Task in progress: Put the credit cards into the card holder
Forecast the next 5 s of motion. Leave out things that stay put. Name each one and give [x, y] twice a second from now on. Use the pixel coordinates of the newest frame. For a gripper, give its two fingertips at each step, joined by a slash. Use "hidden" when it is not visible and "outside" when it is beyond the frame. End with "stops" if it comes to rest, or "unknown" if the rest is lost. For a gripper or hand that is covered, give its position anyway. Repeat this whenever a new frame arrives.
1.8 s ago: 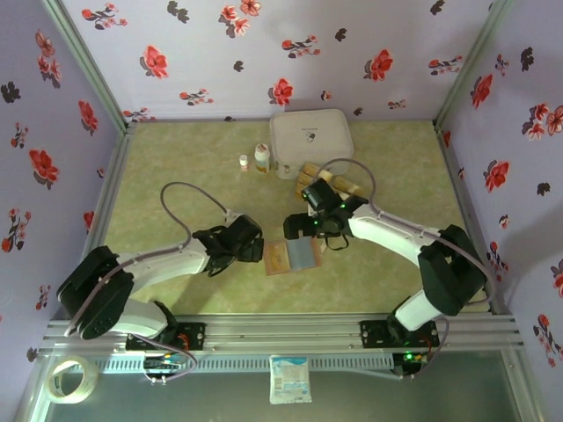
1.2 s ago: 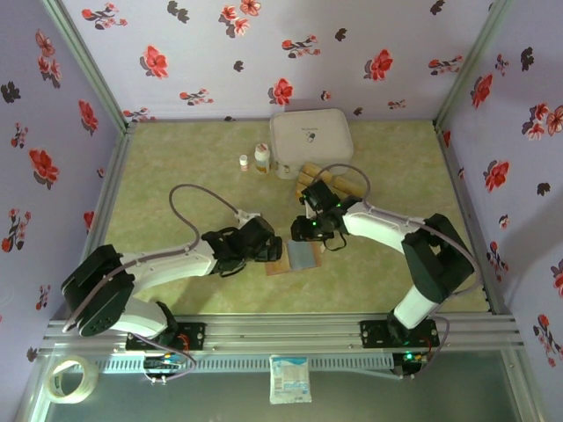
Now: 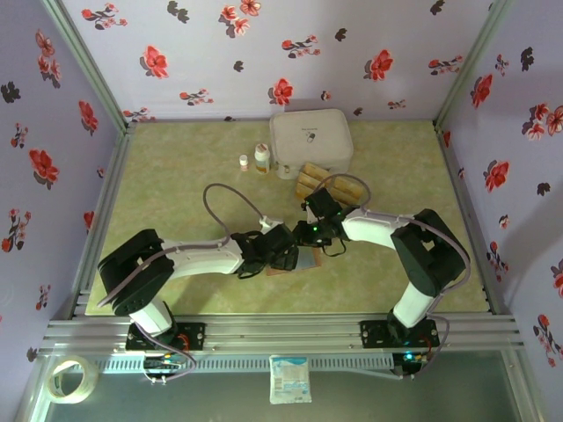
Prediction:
robot's left gripper: [260, 249]/[290, 254] [263, 248]/[292, 255] [261, 251]/[291, 258] [261, 251]/[291, 258] [261, 251]/[291, 258] [260, 249]/[290, 256] [240, 236]/[272, 241] [224, 241]/[255, 241] [227, 240]/[258, 241] [233, 238]/[264, 240] [235, 239]/[266, 241]
robot's right gripper: [296, 240]/[301, 241] [294, 240]/[299, 241] [292, 236]/[305, 238] [293, 235]/[306, 237] [291, 237]/[303, 240] [290, 237]/[301, 239] [276, 233]/[287, 235] [262, 249]/[273, 250] [282, 227]/[297, 228] [319, 241]/[328, 241] [328, 249]/[335, 250]

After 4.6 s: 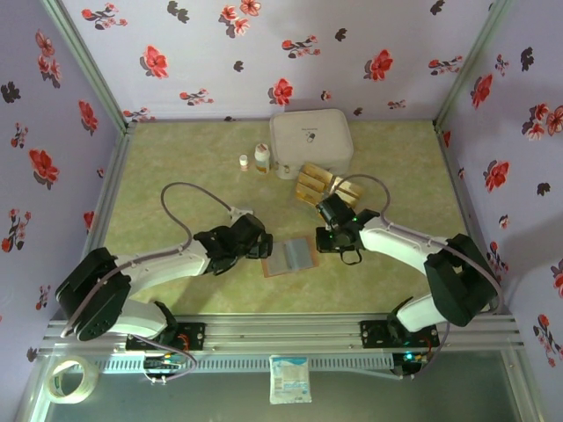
robot's left gripper: [234, 238]/[265, 240] [236, 239]/[266, 241] [239, 233]/[270, 236] [232, 228]/[263, 231] [226, 222]/[258, 225] [224, 226]/[255, 229] stops
robot's right gripper: [322, 244]/[327, 244] [324, 247]/[342, 248] [336, 209]/[370, 206] [331, 212]/[347, 206] [333, 216]/[341, 211] [332, 215]/[338, 211] [332, 216]/[338, 212] [331, 218]/[339, 212] [331, 219]/[336, 215] [331, 218]/[333, 217] [329, 211]/[329, 211]

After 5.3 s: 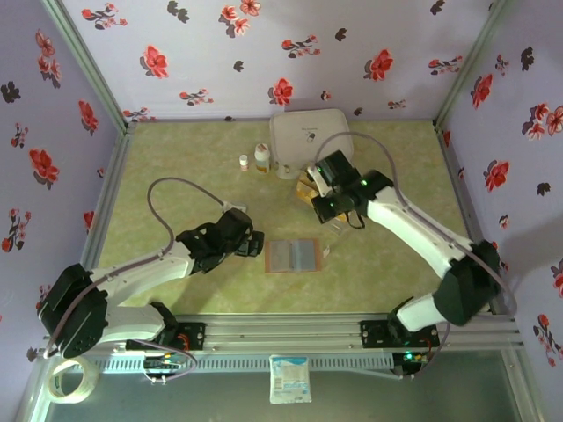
gold credit card: [322, 203] [312, 228] [308, 238] [306, 240] [303, 241] [300, 243] [297, 245] [295, 247] [296, 252] stops
robot's left gripper: [225, 231]/[256, 237] [237, 243]/[267, 252] [244, 243]/[274, 254] [244, 244]/[273, 254] stops
robot's right gripper: [322, 207]/[322, 207] [317, 232]/[317, 232] [313, 238]/[313, 238] [313, 245]/[313, 245] [308, 244]/[308, 244] [305, 245]/[305, 245] [303, 247]/[303, 247] [300, 250]/[300, 250] [303, 256]/[303, 256] [303, 258]/[303, 258] [300, 260]/[300, 260]

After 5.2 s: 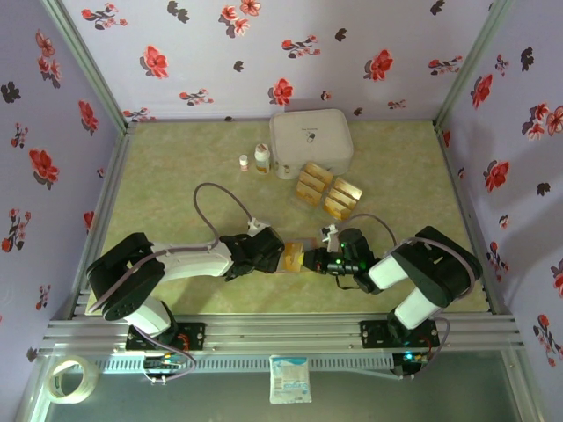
robot's right gripper: [300, 260]/[300, 260] [299, 260]/[299, 260] [296, 259]/[297, 260] [296, 256]/[306, 257] [310, 250]/[315, 251] [313, 251]/[313, 251] [308, 251]/[308, 251] [303, 250]/[303, 250] [297, 249]/[297, 249] [301, 248]/[301, 248] [298, 252]/[298, 252]

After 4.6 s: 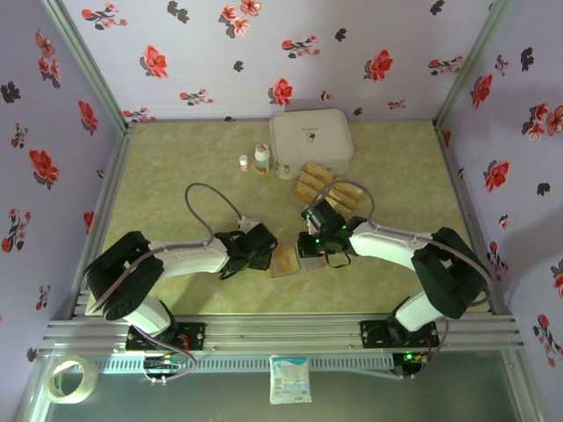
robot's right gripper: [301, 249]/[301, 249] [297, 253]/[297, 253] [292, 255]/[292, 255] [291, 254]/[293, 254] [293, 254]/[293, 254] [291, 255]/[291, 255] [290, 257]/[290, 257] [287, 254]/[291, 254] [299, 244]/[311, 243] [305, 252]/[317, 252] [303, 250]/[315, 250]

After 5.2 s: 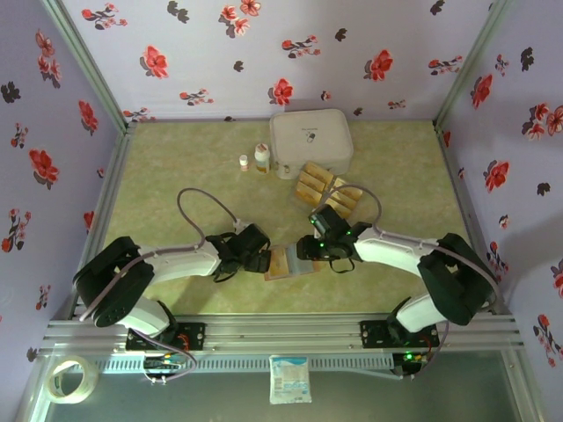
robot's left gripper: [233, 254]/[263, 258] [233, 254]/[263, 258] [233, 254]/[263, 258] [232, 253]/[262, 257] [219, 253]/[249, 254] [226, 251]/[257, 253] [229, 255]/[260, 259] [230, 255]/[260, 259] [230, 255]/[260, 259] [223, 253]/[254, 255] [209, 253]/[241, 252]
robot's right gripper: [301, 251]/[314, 251] [295, 252]/[306, 253] [281, 253]/[291, 254] [272, 253]/[280, 255] [264, 255]/[273, 256] [295, 244]/[307, 244] [302, 252]/[314, 252] [300, 253]/[310, 254] [290, 254]/[300, 254] [272, 254]/[281, 254] [262, 256]/[271, 256]

